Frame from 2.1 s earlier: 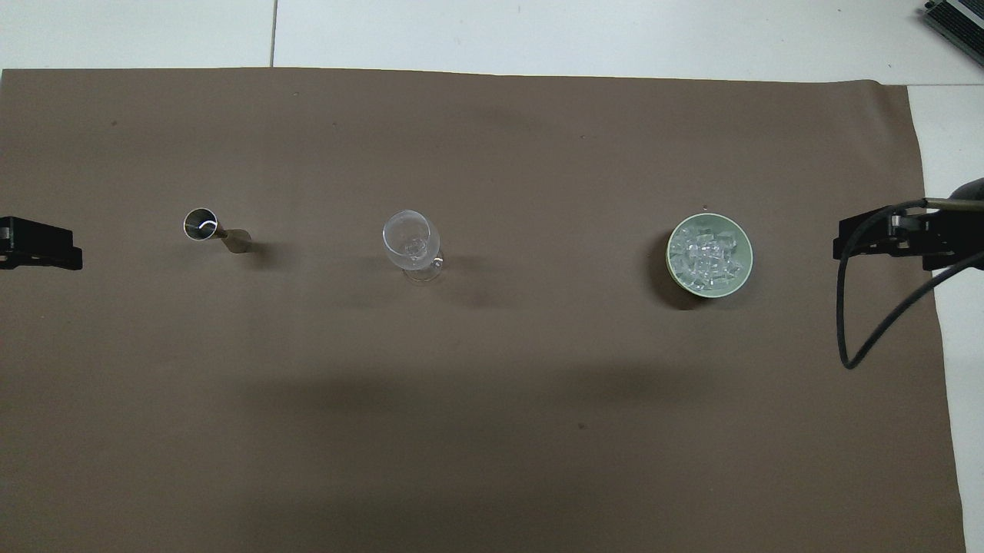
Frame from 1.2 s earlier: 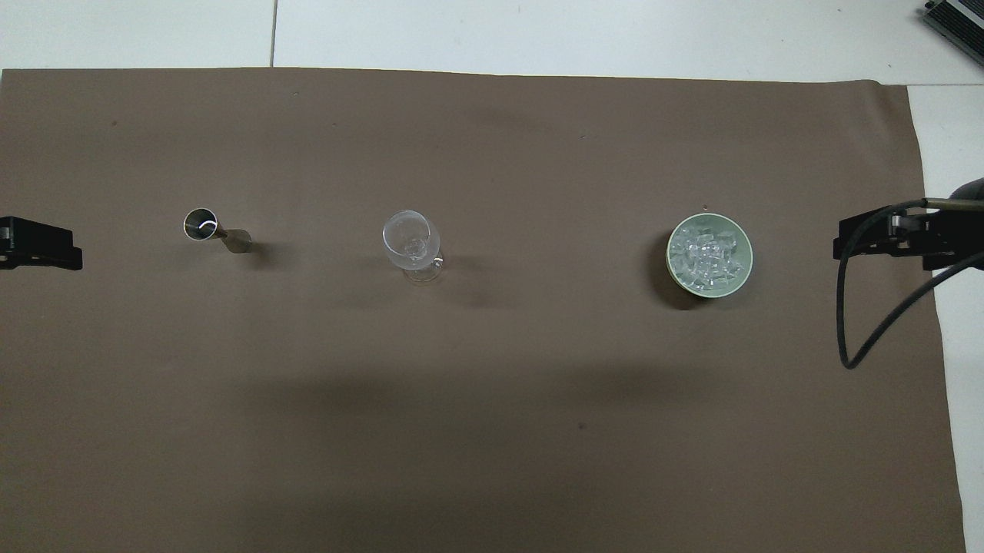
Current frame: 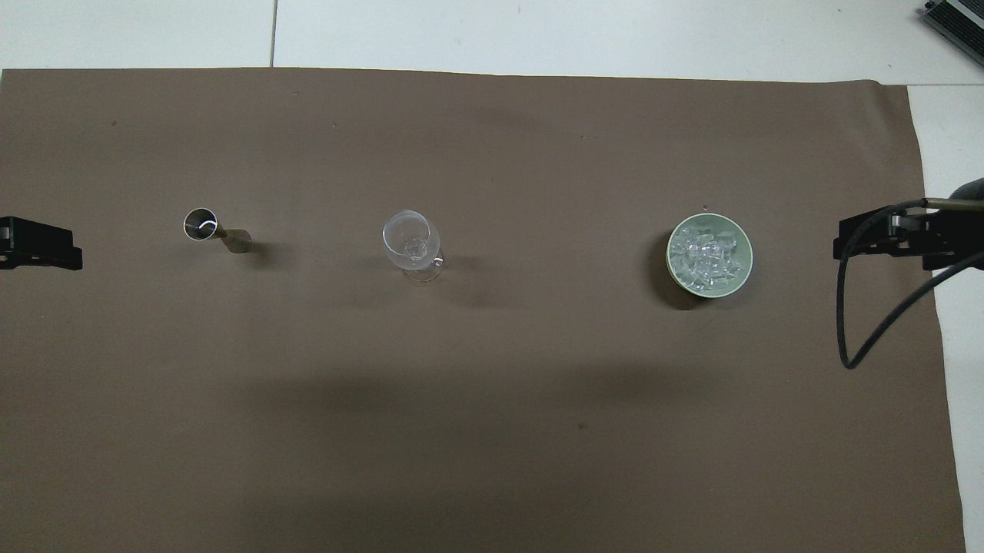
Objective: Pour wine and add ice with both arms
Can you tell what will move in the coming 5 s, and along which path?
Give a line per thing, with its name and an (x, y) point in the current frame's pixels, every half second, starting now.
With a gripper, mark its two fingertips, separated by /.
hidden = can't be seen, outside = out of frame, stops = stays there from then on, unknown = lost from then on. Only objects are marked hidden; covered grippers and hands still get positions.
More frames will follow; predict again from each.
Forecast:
robot's left gripper: (69, 259)/outside (68, 261)/outside (56, 261)/outside (35, 251)/outside (64, 245)/outside (123, 226)/(48, 239) (106, 236)/(36, 225) (77, 247)/(15, 222) (26, 236)/outside (46, 240)/(22, 220) (56, 254)/(47, 211)

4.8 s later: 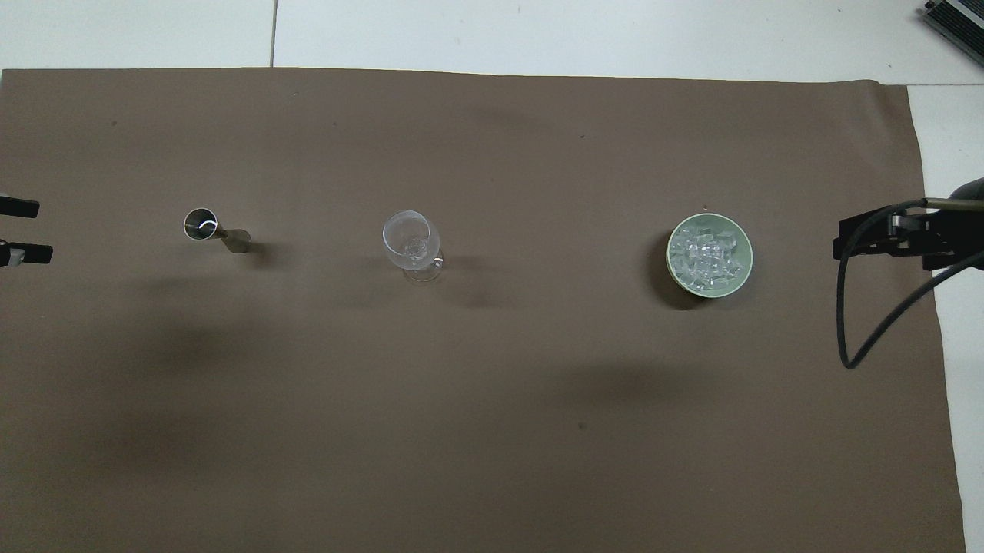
steel jigger: (215, 230) (215, 230) (215, 230) (215, 230) (215, 230) (215, 230) (215, 230) (215, 230) (214, 230) (217, 220) (236, 197)
robot's left gripper: (44, 252)/(30, 211) (71, 258)/(70, 213) (116, 264)/(118, 215) (183, 265)/(188, 216) (201, 260)/(203, 213) (217, 253)/(217, 217) (225, 246)/(225, 216) (224, 242)/(224, 221) (223, 238)/(223, 225) (228, 228)/(228, 216) (246, 208)/(245, 195)

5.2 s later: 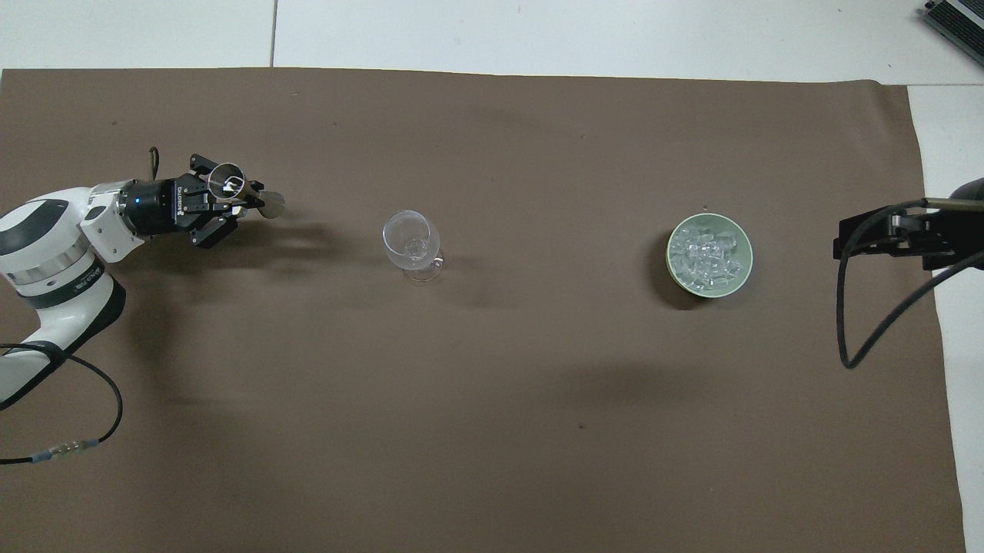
steel jigger: (243, 189) (296, 188) (304, 190) (324, 205) (332, 206) (344, 207) (350, 206) (356, 212) (355, 212) (359, 216) (362, 223)
robot's left gripper: (255, 198)/(254, 184) (307, 194)/(307, 180) (313, 197)/(312, 183) (332, 214)/(331, 200) (339, 214)/(338, 200) (350, 216)/(348, 202) (351, 212)/(349, 198) (356, 219)/(355, 204) (352, 221)/(351, 206) (351, 224)/(350, 210) (347, 233)/(346, 218)

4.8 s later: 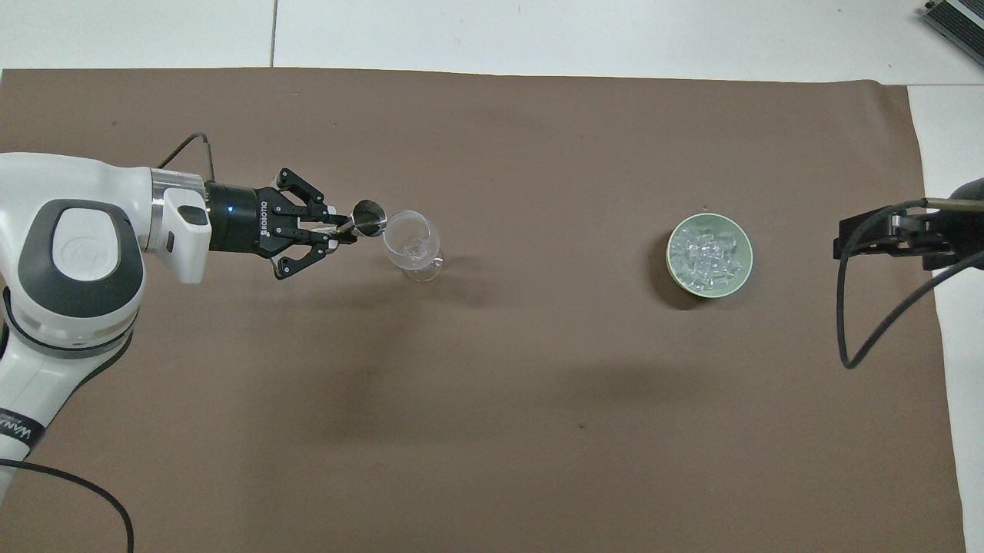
steel jigger: (360, 223) (366, 223) (371, 222) (377, 222) (380, 222) (378, 221) (374, 218) (372, 219) (376, 224) stops

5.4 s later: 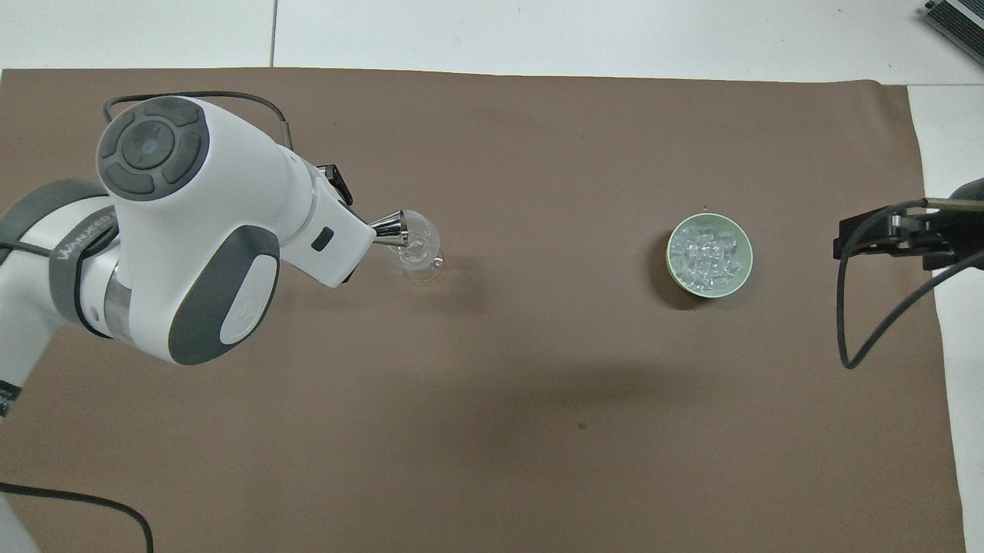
steel jigger: (383, 230) (357, 211) (311, 188) (246, 196) (180, 220) (140, 237) (126, 241) (120, 242) (127, 241) (138, 234) (145, 225)
robot's left gripper: (355, 240)/(353, 225) (334, 226)/(331, 211) (293, 204)/(290, 190) (233, 207)/(233, 193) (187, 232)/(187, 218) (152, 247)/(152, 235) (134, 246)/(132, 234) (126, 248)/(124, 236) (138, 247)/(136, 236) (149, 239)/(146, 228) (156, 230)/(154, 219)

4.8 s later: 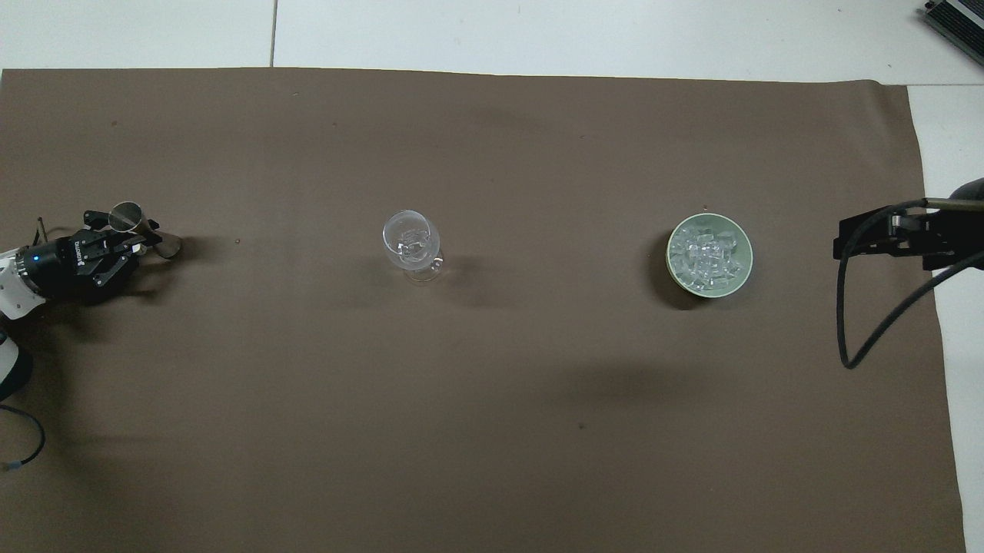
robot's left gripper: (153, 234)/(151, 223) (161, 227)/(158, 215) (168, 229)/(165, 219) (165, 237)/(158, 209) (148, 250)/(139, 210) (106, 273)/(99, 222) (48, 253)/(42, 197) (83, 195)/(62, 144) (123, 179)/(74, 153) (148, 184)/(81, 185) (118, 202)/(43, 205)
robot's right gripper: (923, 259)/(839, 250) (923, 259)/(839, 250) (923, 259)/(839, 250) (923, 259)/(839, 250) (923, 259)/(839, 250) (925, 260)/(840, 249) (932, 251)/(847, 241) (958, 236)/(873, 227) (910, 225)/(833, 218) (832, 225)/(766, 221) (771, 225)/(713, 222)

